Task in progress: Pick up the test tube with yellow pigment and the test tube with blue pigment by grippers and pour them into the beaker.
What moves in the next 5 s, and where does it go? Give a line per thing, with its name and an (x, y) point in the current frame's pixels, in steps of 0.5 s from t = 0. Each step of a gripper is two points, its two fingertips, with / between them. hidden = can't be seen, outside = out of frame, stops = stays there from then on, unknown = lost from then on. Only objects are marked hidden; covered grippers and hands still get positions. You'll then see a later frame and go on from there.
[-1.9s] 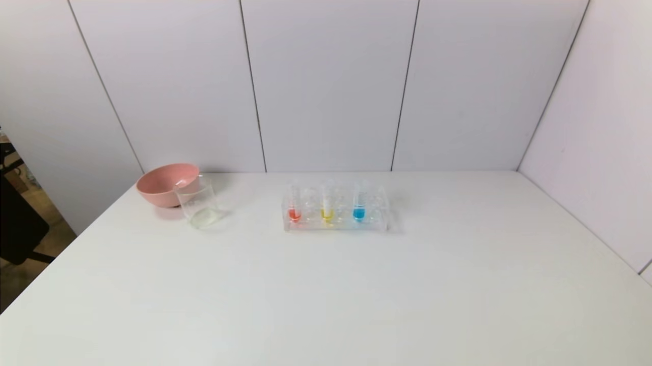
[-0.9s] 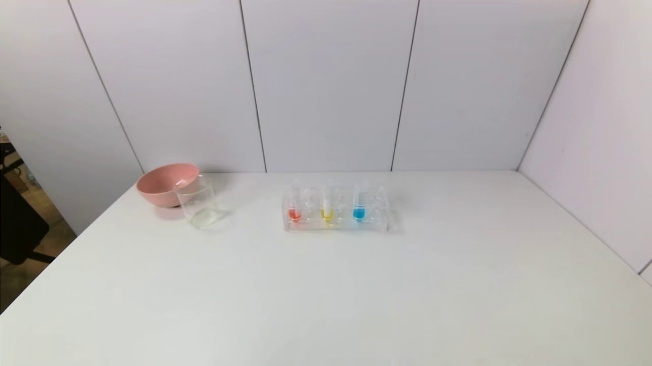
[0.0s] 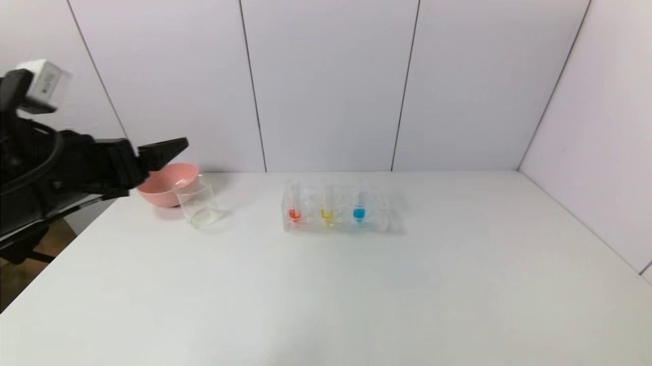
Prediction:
robot's left gripper: (113, 139)/(169, 137) (228, 149)/(284, 147) (280, 180)/(333, 178) (297, 192)/(345, 191) (300, 196)/(344, 195) (302, 194)/(345, 193) (300, 187)/(341, 185) (297, 184)/(335, 182) (296, 183)/(332, 181) (307, 184)/(318, 183) (307, 184)/(318, 184)

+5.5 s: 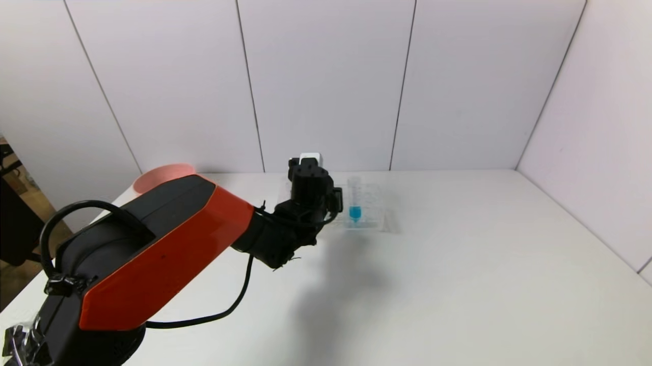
test tube with yellow pigment: hidden hidden hidden hidden (228, 128) (163, 140) (113, 150) (105, 154) (111, 155) (119, 149) (112, 150)
robot's left gripper: (305, 180)/(317, 179) (308, 160)/(320, 160) (321, 145)/(335, 146) (306, 123)/(321, 123) (218, 106)/(233, 105) (142, 120)/(157, 119) (101, 132)/(116, 130) (95, 138)/(110, 136) (108, 135)/(122, 134) (123, 136)/(134, 138) (121, 134)/(130, 141)

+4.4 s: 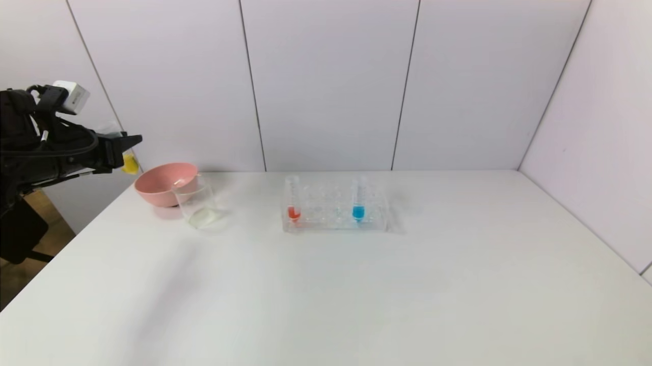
test tube with yellow pigment: (120, 149) (113, 149) (115, 154) (118, 159) (121, 163) (125, 164) (130, 165) (129, 167) stops
robot's left gripper: (121, 132)/(133, 134) (122, 133)/(132, 139) (125, 144)/(131, 154) (131, 156)/(134, 168) (142, 158)/(143, 169) (146, 159)/(146, 171) (150, 159)/(150, 170) (147, 170)/(147, 181) (144, 171)/(144, 183) stops

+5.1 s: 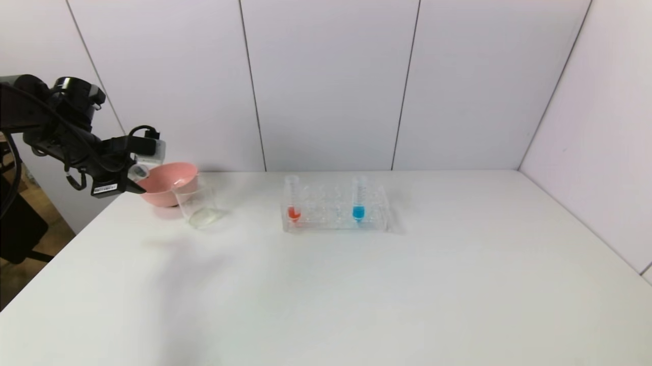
test tube with yellow pigment: (125, 168) (131, 170) (136, 173) (141, 175) (145, 176) (147, 176) (145, 175) (146, 174) stops
robot's left gripper: (141, 173)/(141, 184) (148, 173)/(147, 184) (152, 174)/(152, 185) (156, 172)/(155, 184) (158, 172)/(158, 184) stops

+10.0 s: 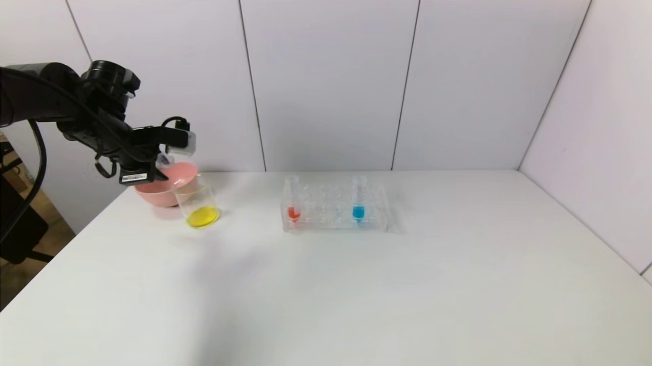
test tube with yellow pigment: (148, 163) (143, 164) (137, 161) (147, 163) (151, 158) (154, 151) (158, 144) (160, 168) (170, 181) stops
robot's left gripper: (162, 159)/(162, 170) (158, 153)/(160, 164) (152, 149)/(155, 157) (161, 151)/(163, 158) (153, 153)/(159, 158) (158, 135)/(167, 137) (155, 130)/(165, 130) (154, 132)/(165, 132) (137, 129)/(170, 129) (99, 101)/(149, 102) (55, 104)/(122, 103)

